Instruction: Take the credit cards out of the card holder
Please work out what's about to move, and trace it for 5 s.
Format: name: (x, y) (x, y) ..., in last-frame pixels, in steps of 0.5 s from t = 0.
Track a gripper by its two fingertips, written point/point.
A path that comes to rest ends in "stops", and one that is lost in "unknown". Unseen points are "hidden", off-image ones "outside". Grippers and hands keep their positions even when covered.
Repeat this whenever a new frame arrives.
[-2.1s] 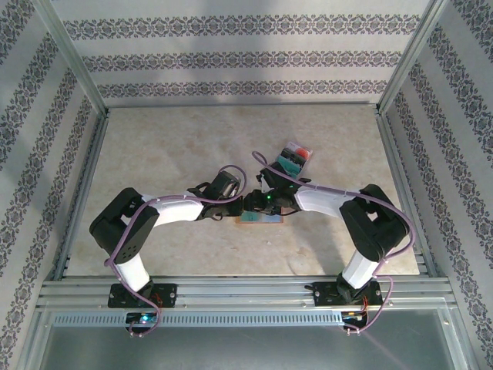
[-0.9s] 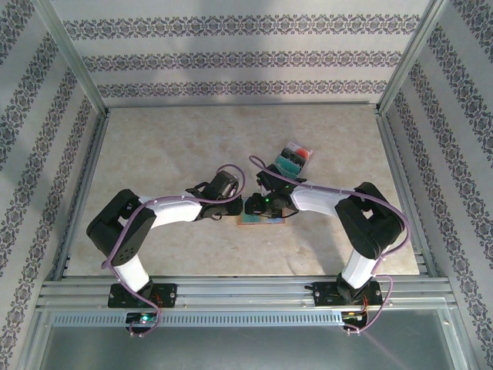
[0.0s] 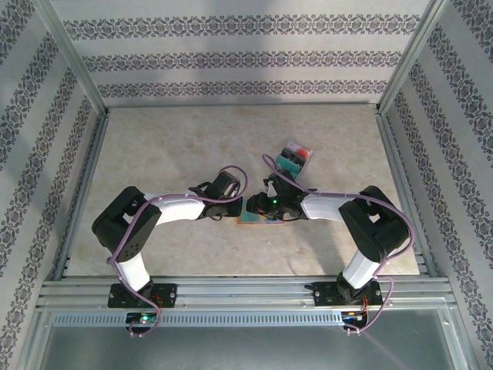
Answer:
teal credit card: (250, 210) (249, 210) (249, 207) (250, 205) (252, 205) (251, 206) (252, 205) (253, 205) (254, 205) (255, 205) (259, 205)
robot's right gripper: (247, 209)/(255, 213) (246, 208)/(252, 211) (248, 204)/(252, 207) (253, 202)/(256, 205) (256, 201)/(257, 202) (257, 204)/(257, 204) (257, 204)/(257, 204) (257, 204)/(258, 205) (257, 204)/(258, 204) (260, 204)/(260, 204) (264, 205)/(264, 205)

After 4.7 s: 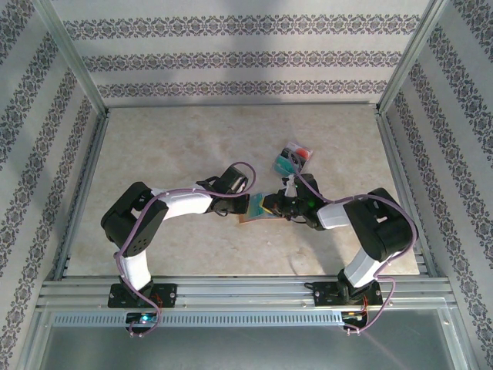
orange card holder with clear sleeves: (261, 206) (257, 207) (251, 207) (244, 206) stops
teal credit card: (256, 205) (262, 205) (266, 203) (269, 198) (275, 186) (281, 173) (287, 162) stops
robot's left gripper: (244, 208)/(245, 208) (239, 207)/(241, 207) (230, 204)/(232, 205) (220, 203)/(227, 204) (212, 191)/(236, 194) (201, 192)/(228, 196) (197, 191)/(224, 194) (195, 192)/(222, 195) stops
robot's right gripper: (260, 204)/(260, 204) (266, 205)/(266, 206) (270, 203)/(270, 203) (272, 198)/(272, 198) (277, 182)/(277, 182) (283, 166)/(283, 166) (288, 160)/(288, 160) (292, 159)/(292, 159) (289, 158)/(290, 158) (290, 160)/(290, 160) (289, 163)/(290, 163)

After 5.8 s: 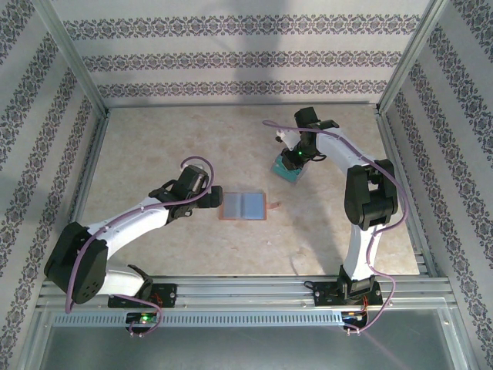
robot's left gripper: (190, 194)/(216, 194) (187, 194)/(214, 194) (175, 191)/(202, 189) (163, 185)/(192, 183) (149, 181)/(177, 179) (141, 175)/(170, 174) (146, 172)/(173, 173) (157, 176)/(181, 181) (150, 168)/(175, 171) stops
robot's right gripper: (287, 166)/(291, 163) (289, 166)/(296, 162) (297, 175)/(312, 169) (311, 184)/(340, 180) (324, 188)/(353, 189) (325, 187)/(354, 189) (330, 184)/(359, 187) (333, 179)/(361, 183) (325, 175)/(352, 176) (323, 168)/(350, 170) (315, 169)/(340, 167)

